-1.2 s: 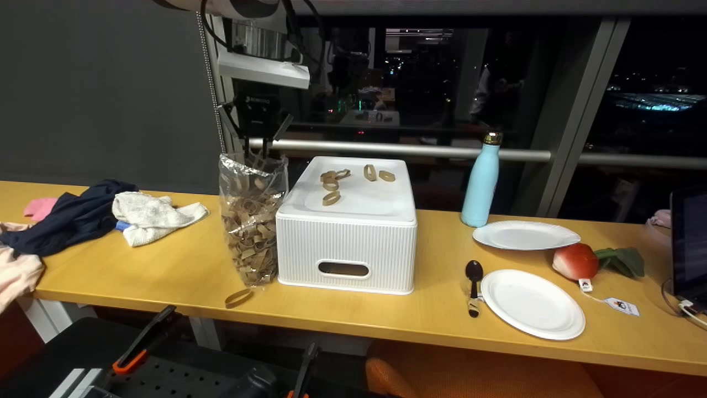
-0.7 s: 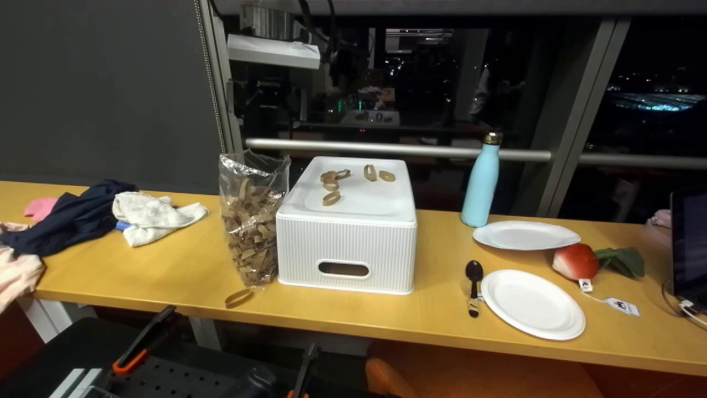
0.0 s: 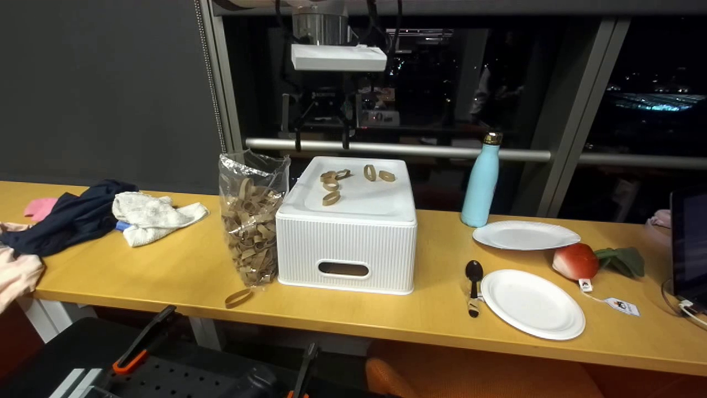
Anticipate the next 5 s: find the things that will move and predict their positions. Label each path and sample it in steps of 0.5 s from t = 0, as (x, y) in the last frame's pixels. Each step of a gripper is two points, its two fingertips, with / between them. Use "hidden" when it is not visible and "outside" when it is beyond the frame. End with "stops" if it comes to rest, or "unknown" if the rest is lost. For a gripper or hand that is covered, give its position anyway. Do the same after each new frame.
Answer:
tan rubber band: (328, 175) (328, 175) (328, 175) (328, 175) (328, 175) (328, 175) (328, 175) (328, 175) (326, 173) (319, 164) (306, 152)
gripper: (346, 149)/(303, 152) (373, 158)/(335, 166) (383, 158)/(358, 175) (365, 147)/(343, 164) (349, 144)/(328, 159) (346, 157)/(326, 172) (339, 167)/(320, 181) (337, 172)/(321, 183) (331, 176)/(327, 179) (323, 168)/(323, 168) (310, 155)/(310, 155)

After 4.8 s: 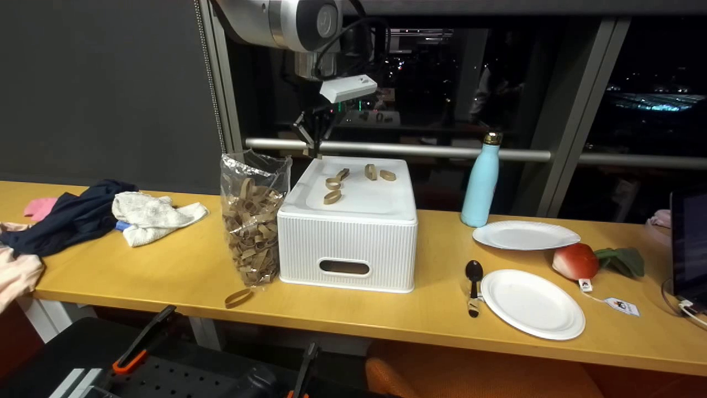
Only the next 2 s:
tan rubber band: (313, 153) (295, 152) (278, 151) (264, 157) (262, 184)
gripper: (315, 157)/(314, 157) (300, 149)/(300, 149) (273, 139)/(272, 139) (268, 151)/(266, 152) (278, 149)/(254, 154)

